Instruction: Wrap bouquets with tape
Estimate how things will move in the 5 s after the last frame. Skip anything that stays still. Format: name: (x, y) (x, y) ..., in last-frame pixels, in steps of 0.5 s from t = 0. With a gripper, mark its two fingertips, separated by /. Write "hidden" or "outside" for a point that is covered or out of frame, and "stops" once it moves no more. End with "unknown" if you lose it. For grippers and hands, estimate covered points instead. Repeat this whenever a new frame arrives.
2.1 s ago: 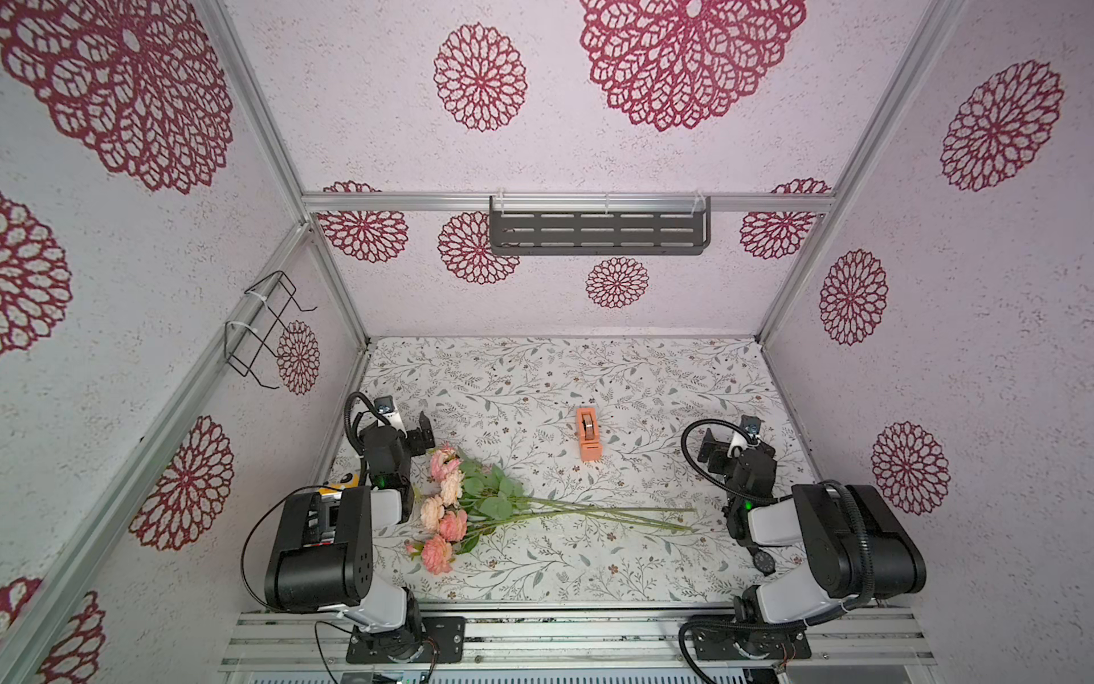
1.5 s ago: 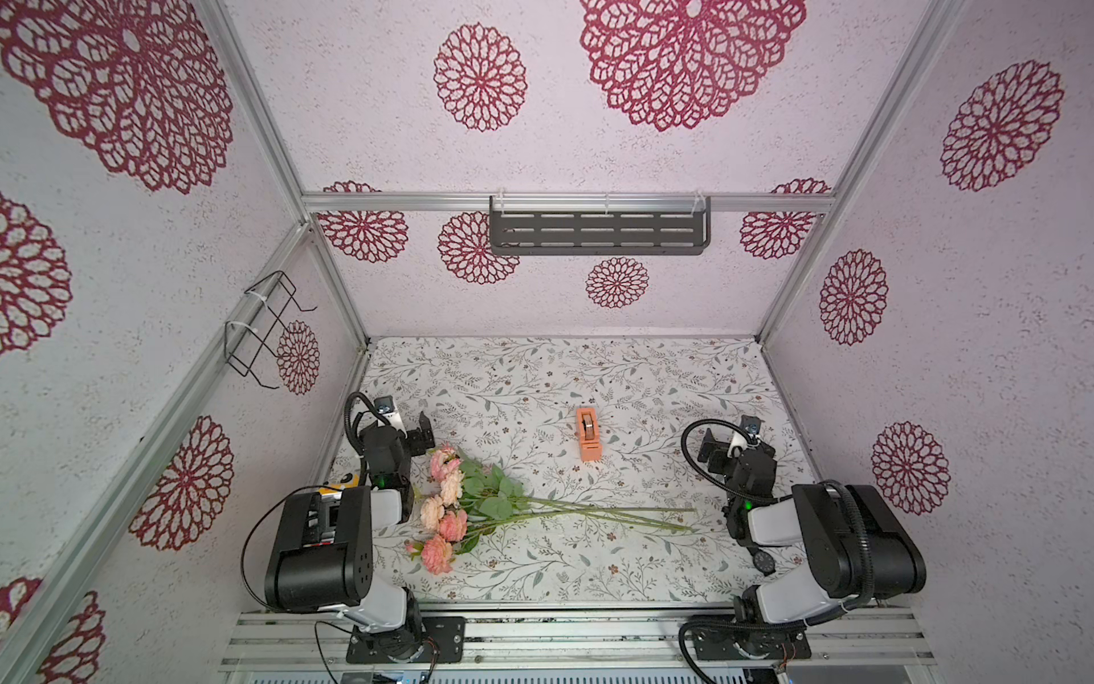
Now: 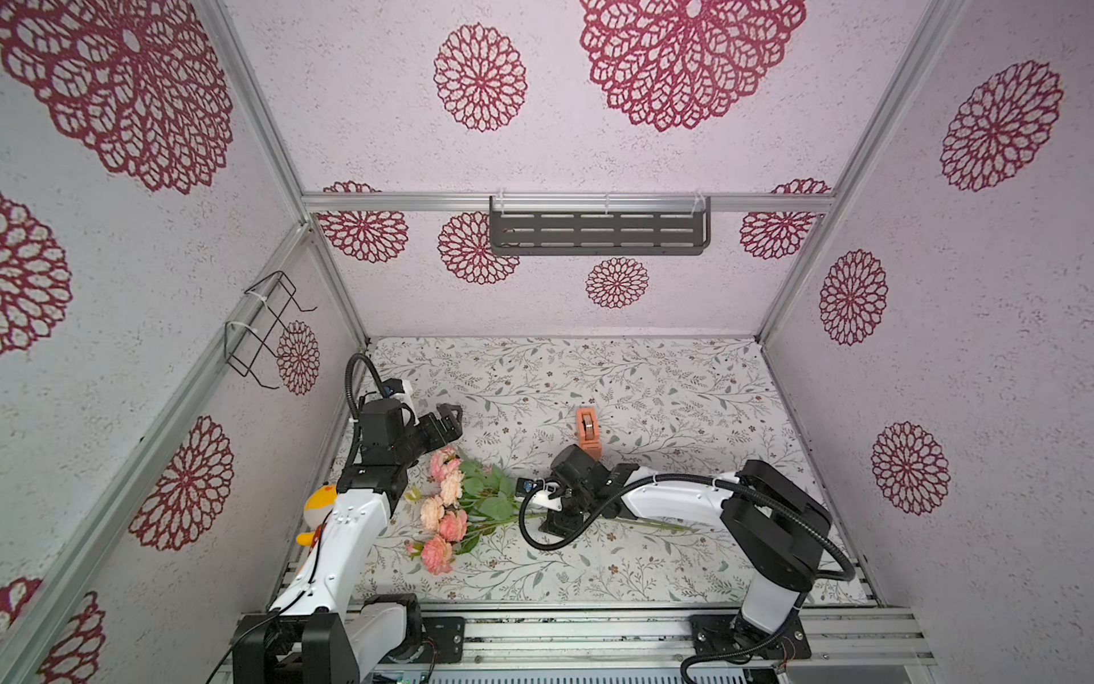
robot's left gripper: (424, 425)/(460, 409) (425, 424)/(461, 410) (426, 425)/(462, 412) (425, 426)/(461, 412) (447, 400)/(482, 388) (507, 386)/(537, 382) (545, 396)/(571, 394) (557, 409)/(580, 406) (561, 410)/(581, 407) stops
robot's right gripper: (542, 528)/(547, 493) (540, 514)/(544, 487) (567, 509)/(569, 484) (595, 486)/(595, 471) (603, 485)/(604, 454) (600, 424)/(623, 415) (588, 436)/(600, 436) (589, 432)/(600, 433) stops

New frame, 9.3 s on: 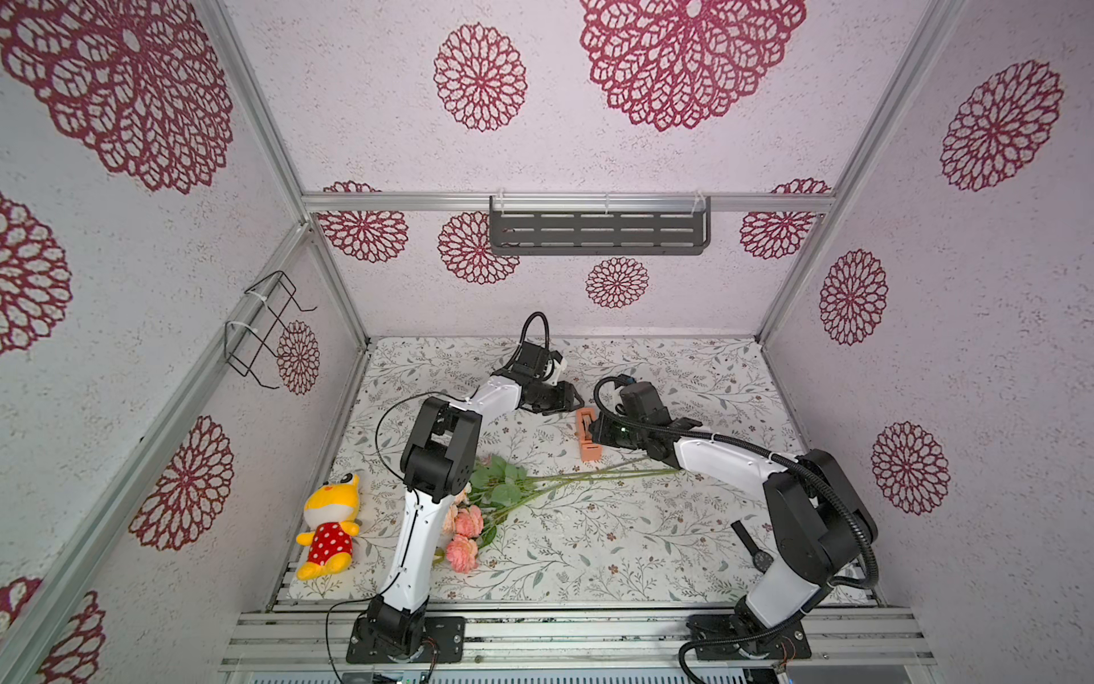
pink rose bouquet: (503, 496) (503, 496) (503, 496) (503, 496) (503, 496) (503, 496) (503, 496) (503, 496) (503, 495) (503, 491) (496, 468)
robot's left gripper: (568, 407)/(583, 405) (567, 407)/(582, 405) (563, 413)/(578, 410) (563, 413)/(577, 410) (562, 413)/(577, 410) (556, 411)/(575, 407) (511, 371)/(544, 371) (549, 433)/(562, 476) (558, 462)/(561, 496) (555, 466)/(556, 484) (550, 476)/(550, 479)
robot's right gripper: (592, 427)/(593, 427) (589, 428)/(603, 431) (582, 428)/(595, 432) (589, 429)/(590, 430) (593, 434)/(594, 434) (594, 439)/(595, 439) (600, 448)/(601, 448) (606, 461)/(607, 461) (613, 469)/(614, 470) stops

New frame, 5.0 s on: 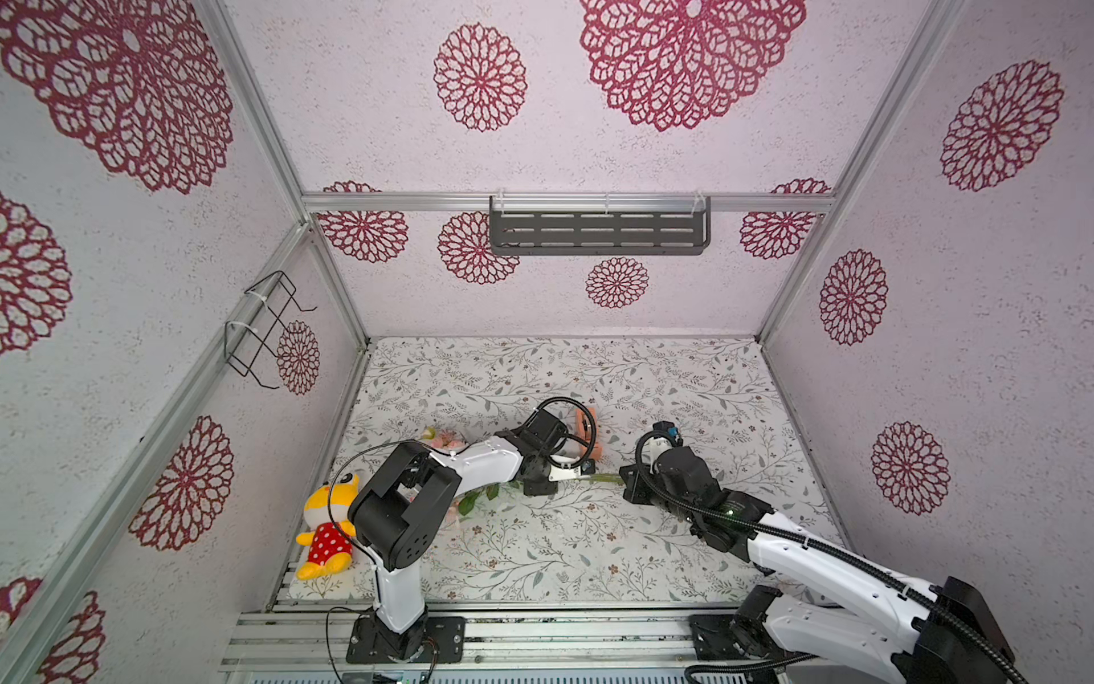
robot's left gripper: (550, 476)/(551, 479) (558, 454)/(559, 458) (560, 458)/(561, 461) (563, 461)/(565, 464) (565, 458)/(566, 461) (564, 459)/(565, 462) (564, 459)/(565, 462) (565, 461)/(566, 464) (561, 459)/(562, 462) (556, 440)/(557, 453) (563, 429)/(565, 443)
robot's right gripper: (621, 471)/(622, 471) (608, 489)/(609, 489) (608, 495)/(609, 495) (608, 484)/(610, 484) (621, 495)/(641, 493) (617, 482)/(633, 454) (607, 461)/(609, 440) (604, 451)/(604, 439) (601, 446)/(600, 443) stops

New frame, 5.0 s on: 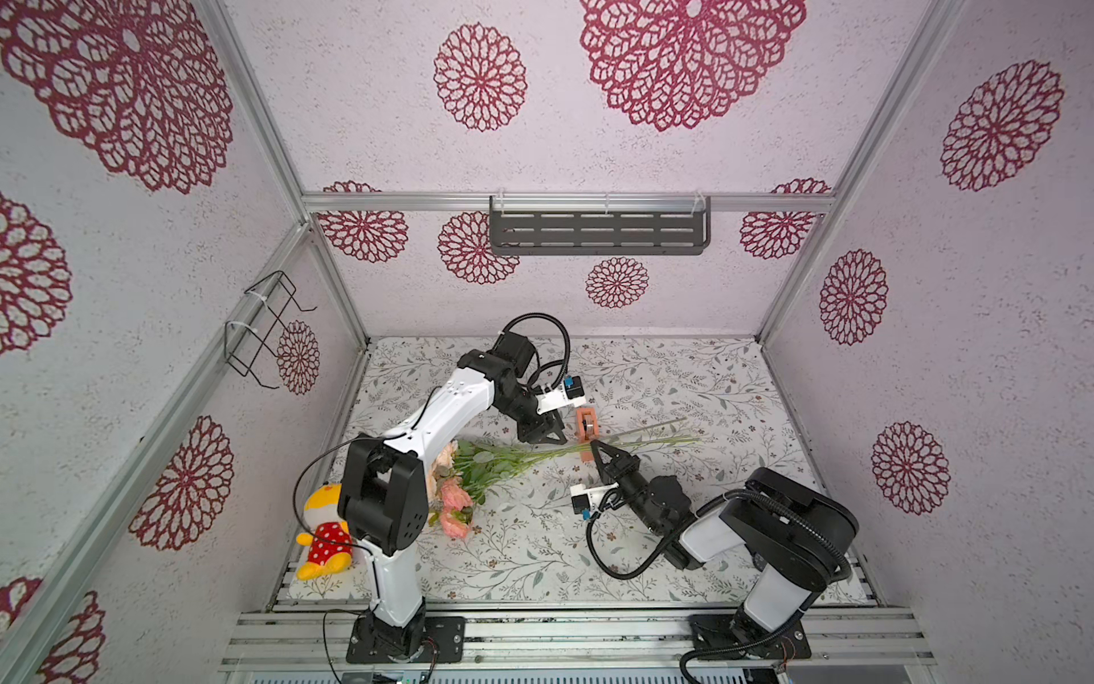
pink rose bouquet: (499, 465) (497, 474) (499, 477) (499, 470) (501, 481) (502, 487) (501, 488) (500, 488) (499, 489) (497, 481) (499, 478)
robot's left gripper: (563, 429)/(565, 443) (566, 442)/(566, 452) (561, 444)/(560, 460) (565, 452)/(565, 458) (556, 438)/(556, 440) (557, 432)/(558, 442) (562, 470)/(560, 489) (557, 475)/(555, 495) (550, 453)/(550, 473) (541, 441)/(542, 461) (544, 432)/(545, 453)
robot's right gripper: (593, 443)/(593, 442) (592, 442)/(592, 441) (593, 442)/(593, 440) (595, 446)/(595, 445) (590, 460)/(600, 429) (605, 494)/(622, 449) (616, 485)/(625, 447) (623, 489)/(625, 451) (619, 496)/(617, 472) (614, 480)/(614, 477) (624, 470)/(624, 467)

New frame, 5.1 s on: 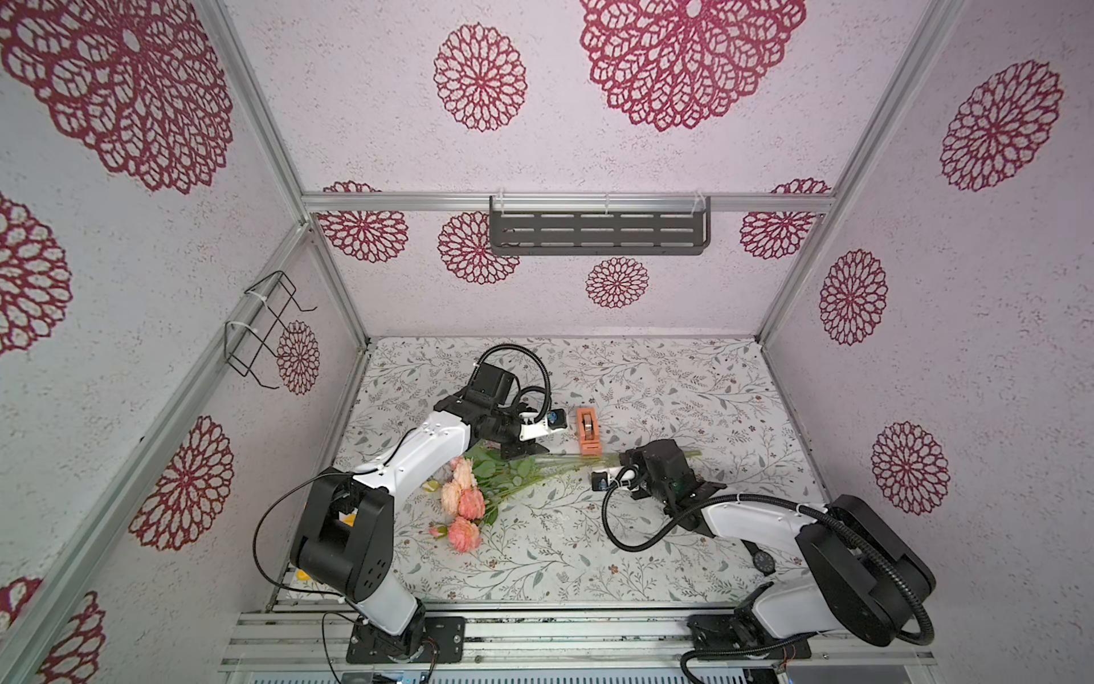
pink rose bouquet: (499, 477) (499, 450) (501, 438) (496, 429) (490, 418) (491, 417) (503, 404) (497, 439) (499, 433) stops
robot's left gripper: (545, 430)/(546, 451) (562, 422)/(563, 448) (561, 430)/(562, 432) (552, 418)/(553, 421) (565, 410)/(565, 413) (565, 406)/(565, 410) (545, 393)/(558, 436) (547, 378)/(558, 423) (563, 416)/(568, 455) (561, 438)/(561, 440) (568, 437)/(568, 440)
robot's right gripper: (623, 457)/(623, 455) (613, 426)/(614, 424) (617, 421)/(617, 418) (624, 426)/(641, 389) (615, 429)/(619, 408) (611, 424)/(612, 423) (616, 423)/(616, 421) (603, 438)/(604, 436) (603, 429)/(604, 428) (605, 432)/(606, 424) (617, 448)/(633, 402)

